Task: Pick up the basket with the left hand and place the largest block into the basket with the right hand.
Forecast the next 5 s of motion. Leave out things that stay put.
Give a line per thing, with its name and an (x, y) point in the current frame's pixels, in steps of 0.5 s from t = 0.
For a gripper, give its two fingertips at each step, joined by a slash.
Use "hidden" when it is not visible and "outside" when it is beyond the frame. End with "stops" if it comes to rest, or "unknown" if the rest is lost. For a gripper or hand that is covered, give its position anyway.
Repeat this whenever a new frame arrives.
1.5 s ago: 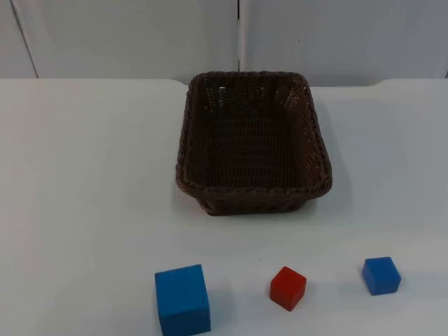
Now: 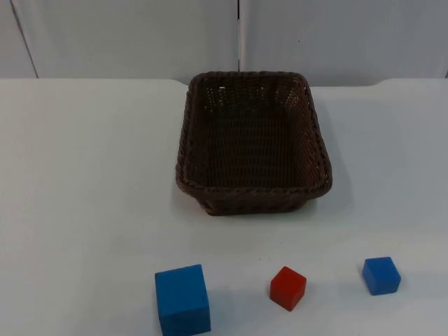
robot's left gripper: outside outside outside outside/(29, 72) (17, 65)/(86, 51) (104, 73)/(164, 62) (147, 88)/(203, 76) (155, 111)/(208, 98) (168, 135)/(218, 122) (173, 148)/(222, 136) (187, 147)/(209, 142)

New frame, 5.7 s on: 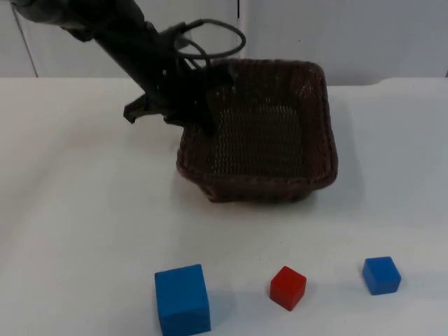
dark brown wicker basket: (258, 131) (259, 65) (254, 54) (246, 60) (215, 87) (132, 116) (98, 144) (64, 173) stops
robot's left gripper: (206, 129)/(213, 127) (206, 54)/(213, 51) (196, 45)/(203, 42) (193, 39)/(201, 35) (168, 71)/(176, 69) (50, 126)/(59, 121) outside stops

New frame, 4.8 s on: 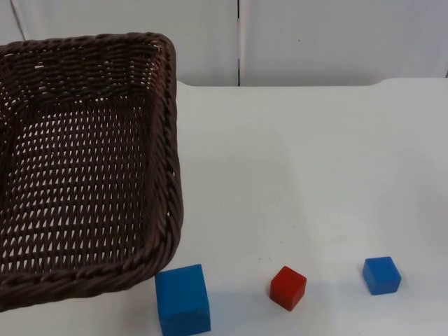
large blue cube: (183, 301) (183, 301) (183, 301) (183, 301) (183, 301) (183, 301) (183, 301) (183, 301) (183, 301) (185, 298) (194, 283)
robot's right gripper: outside (412, 168)/outside (325, 213)/(368, 165) (286, 270)/(313, 207) (230, 303)/(242, 236) (214, 314)/(217, 242) outside/(210, 263) outside/(202, 286) outside/(205, 291) (182, 329)/(207, 273) (178, 322)/(194, 285)

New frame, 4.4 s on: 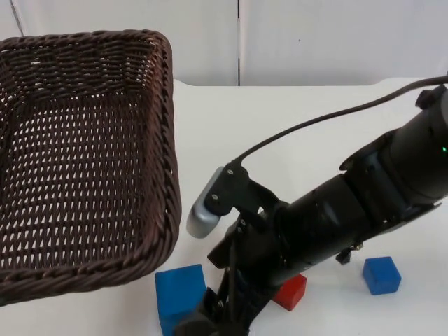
dark brown wicker basket: (62, 166) (61, 164) (60, 162) (59, 161) (59, 161) (59, 162) (58, 164) (58, 165) (57, 166) (56, 169) (55, 175)
large blue cube: (183, 301) (192, 286) (202, 271) (221, 239) (258, 179) (300, 115) (340, 83) (342, 118) (344, 138) (395, 109) (333, 72)
robot's right gripper: (184, 328)/(209, 273) (176, 327)/(196, 281) (187, 312)/(203, 280) (224, 264)/(241, 233) (267, 206)/(287, 178) (299, 133)/(324, 103) (348, 105)/(381, 79) (355, 143)/(391, 124) (345, 156)/(379, 135) (387, 143)/(426, 124) (309, 117)/(346, 105)

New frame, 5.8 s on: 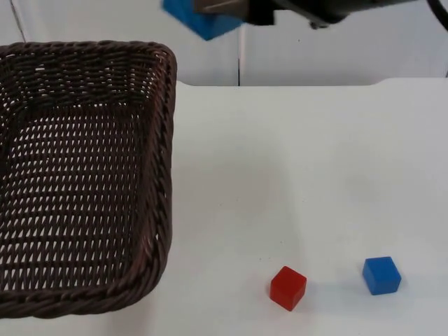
dark brown wicker basket: (57, 179) (58, 190) (57, 194) (57, 196) (58, 198) (60, 200) (62, 200) (62, 200) (62, 200) (62, 200) (74, 200)
large blue cube: (202, 0) (127, 43) (86, 88) (74, 107) (88, 122) (95, 131) (94, 133) (94, 133) (94, 133) (94, 133) (110, 136)
robot's right gripper: (200, 4)/(242, 2) (137, 58)/(177, 36) (78, 105)/(115, 82) (77, 127)/(110, 101) (79, 128)/(118, 96) (75, 56)/(125, 21) outside outside outside (260, 82)/(279, 51) (307, 137)/(331, 105)

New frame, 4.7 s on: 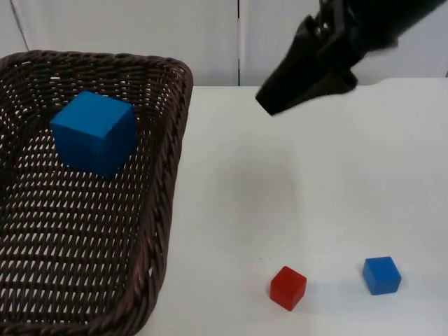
dark brown wicker basket: (62, 200) (83, 200) (109, 189) (114, 201) (106, 218) (112, 219) stops
large blue cube: (94, 133) (120, 138) (143, 136) (153, 156) (139, 178) (152, 181) stops
robot's left gripper: outside outside (40, 191)/(47, 186) (62, 203)/(69, 199) (52, 218)/(59, 215) (67, 219)/(78, 215) (44, 226)/(96, 202) outside/(48, 186) outside/(19, 154) outside outside
robot's right gripper: (269, 102)/(290, 74) (340, 137)/(368, 105) outside outside outside outside outside outside outside outside outside

